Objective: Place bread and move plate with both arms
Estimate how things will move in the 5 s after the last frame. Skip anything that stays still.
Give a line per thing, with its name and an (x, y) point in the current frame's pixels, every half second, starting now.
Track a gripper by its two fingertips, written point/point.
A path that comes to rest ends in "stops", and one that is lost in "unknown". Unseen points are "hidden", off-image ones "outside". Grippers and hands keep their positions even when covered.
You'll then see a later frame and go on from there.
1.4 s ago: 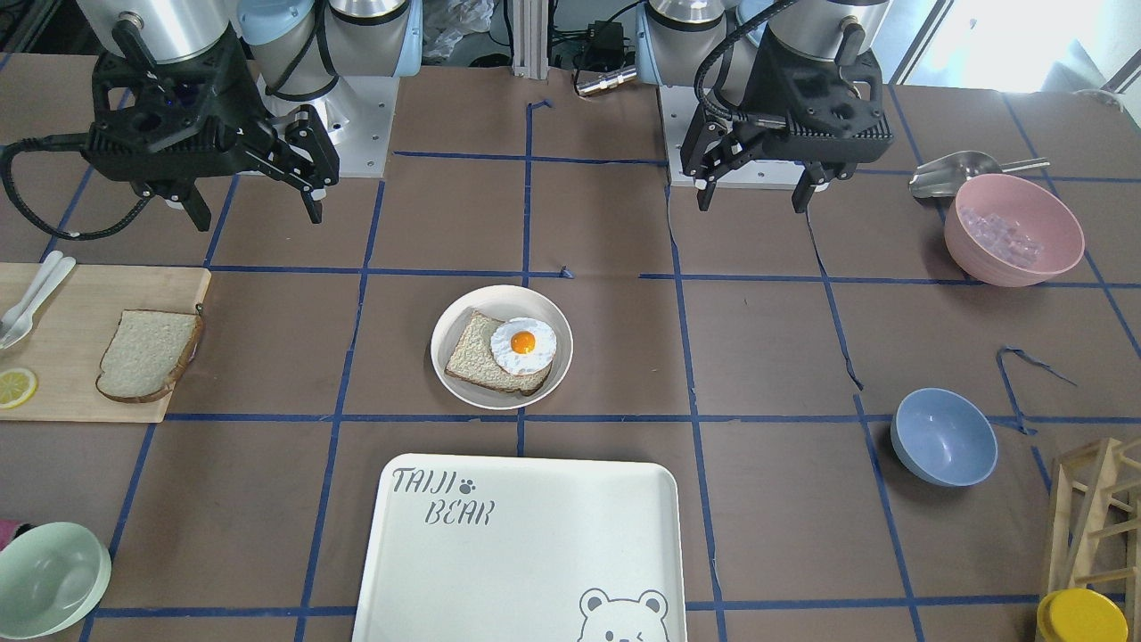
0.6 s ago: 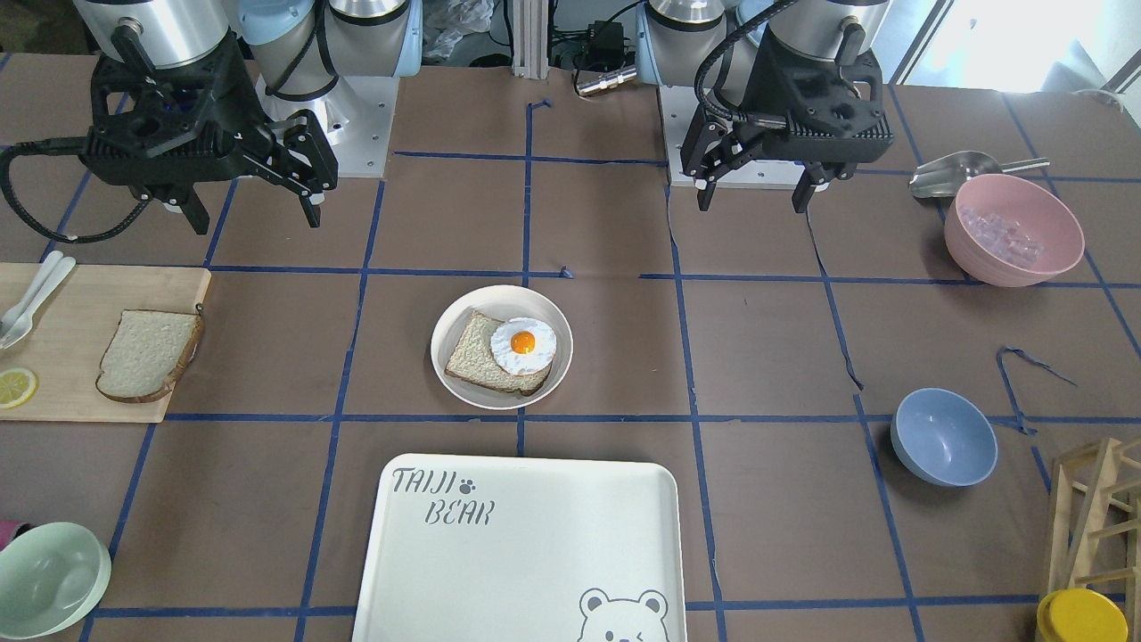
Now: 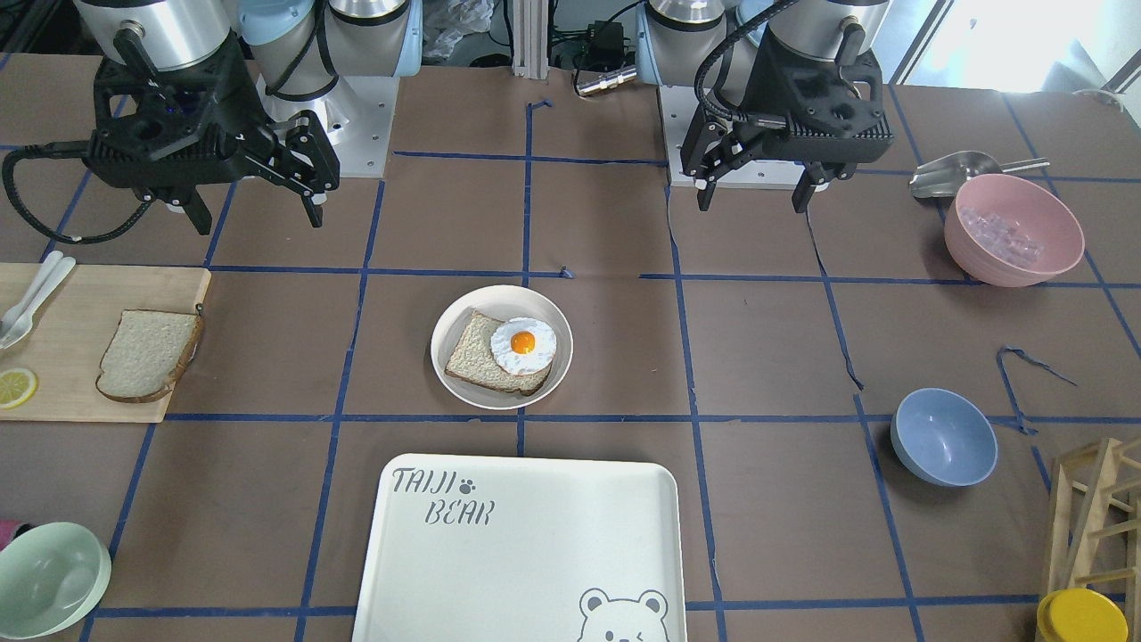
robot's right gripper: (314, 221)/(213, 227) (315, 222)/(215, 228) (315, 223)/(215, 227) (301, 237)/(205, 238) (247, 273)/(160, 264) (210, 306)/(134, 289) (211, 334)/(141, 321) (211, 342)/(153, 333) (209, 343)/(158, 336) (203, 343)/(160, 337) (194, 342)/(175, 339)

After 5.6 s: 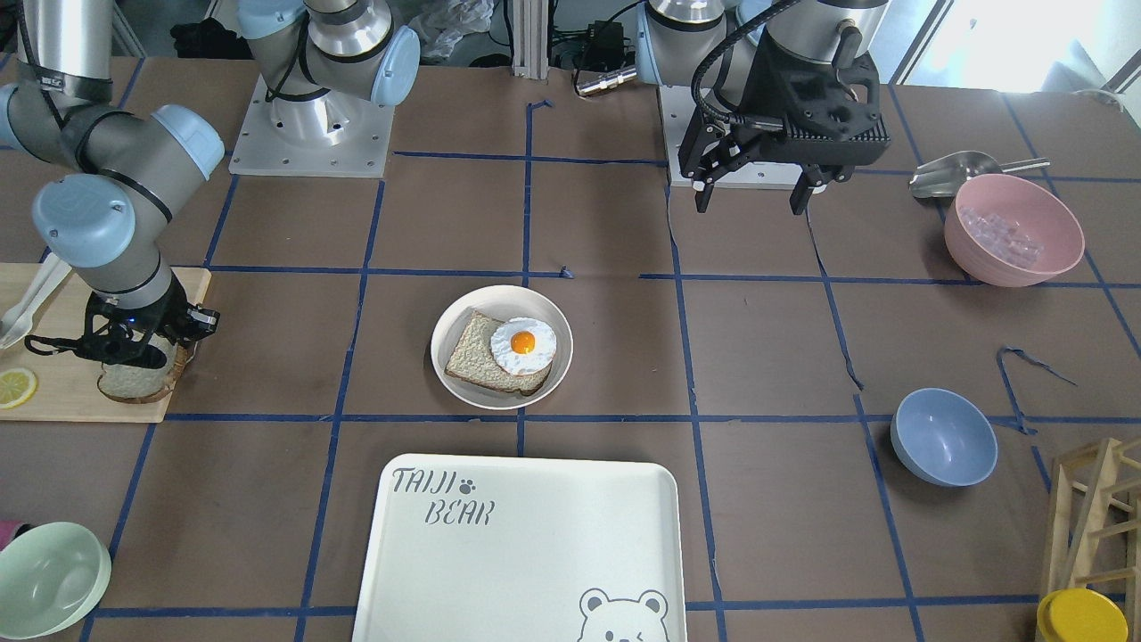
plain bread slice: (144, 358) (149, 374) (188, 383) (299, 370) (411, 338) (480, 330) (499, 340) (503, 349) stops
robot's left gripper: (789, 208)/(703, 207) (789, 209)/(703, 208) (790, 210)/(704, 209) (790, 209)/(704, 208) (790, 209)/(704, 208) (791, 209)/(704, 208) (790, 210)/(704, 209) (791, 209)/(704, 208) (791, 209)/(705, 207) (790, 224)/(704, 222) (742, 285)/(667, 286)
robot's right gripper: (185, 340)/(179, 339) (179, 346)/(173, 345) (209, 350)/(203, 349) (333, 329)/(327, 328) (478, 295)/(472, 294) (520, 298)/(515, 296) (527, 315)/(522, 313) (526, 320)/(516, 317) (530, 336)/(479, 321) (473, 324)/(398, 307) (324, 260)/(229, 259)

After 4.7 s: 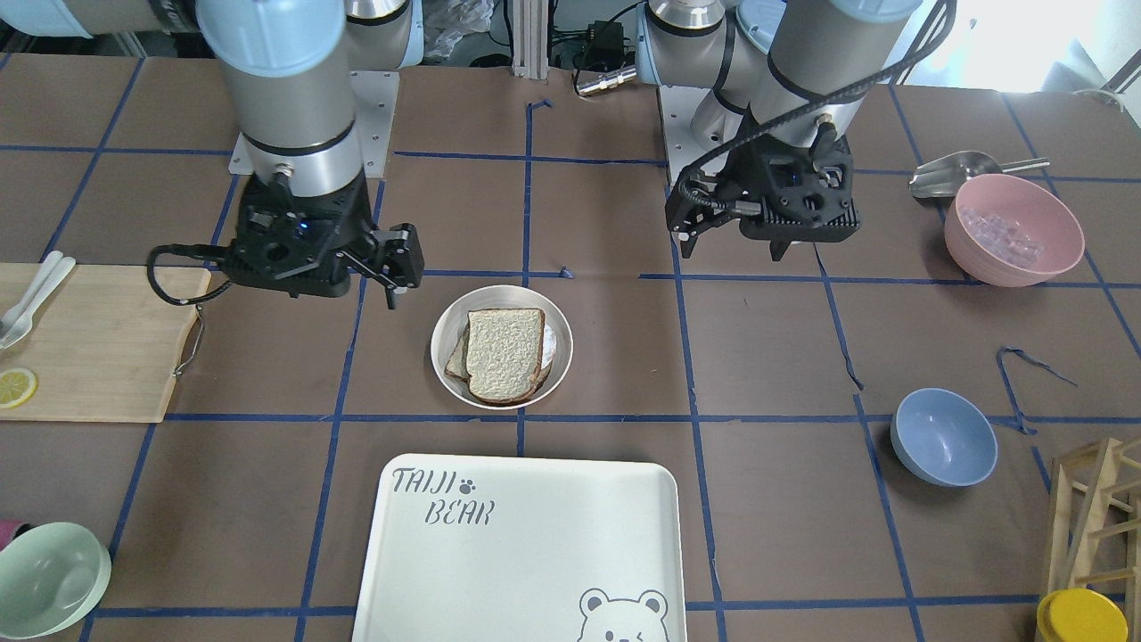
plain bread slice: (505, 353) (505, 353) (505, 353) (505, 353) (505, 353) (505, 353) (508, 367) (518, 399) (527, 432) (531, 528) (533, 558)
round white plate: (501, 346) (501, 346) (501, 346) (501, 346) (501, 346) (502, 346) (507, 359) (516, 390) (525, 421) (527, 513) (529, 541)
sandwich base bread slice: (497, 355) (497, 355) (497, 355) (497, 355) (497, 355) (498, 355) (502, 368) (510, 400) (518, 432) (520, 525) (522, 554)
robot's left gripper: (771, 252)/(689, 250) (711, 315)/(642, 318) (651, 323)/(590, 328) (622, 317)/(564, 322) (601, 322)/(564, 326) (580, 326)/(554, 329) (571, 329)/(567, 330) (592, 351)/(589, 351) (601, 407)/(598, 408) (603, 487)/(600, 488) (606, 516)/(603, 517)
robot's right gripper: (396, 303)/(309, 291) (293, 217)/(193, 224) (288, 217)/(189, 229) (272, 226)/(174, 237) stops

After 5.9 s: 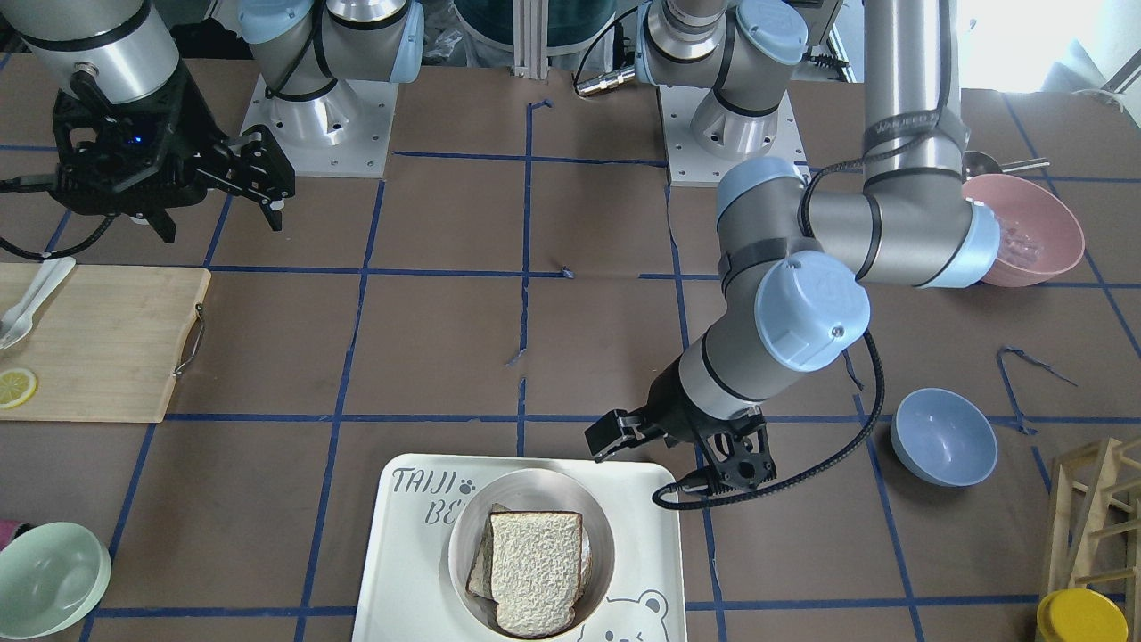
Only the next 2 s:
robot's left gripper: (665, 441)/(601, 455) (704, 281)/(631, 289) (768, 179)/(687, 183) (793, 199)/(706, 200) (797, 209)/(709, 210)
robot's right gripper: (275, 224)/(177, 234) (274, 225)/(177, 235) (274, 225)/(177, 235) (282, 219)/(183, 230) (310, 218)/(213, 229)

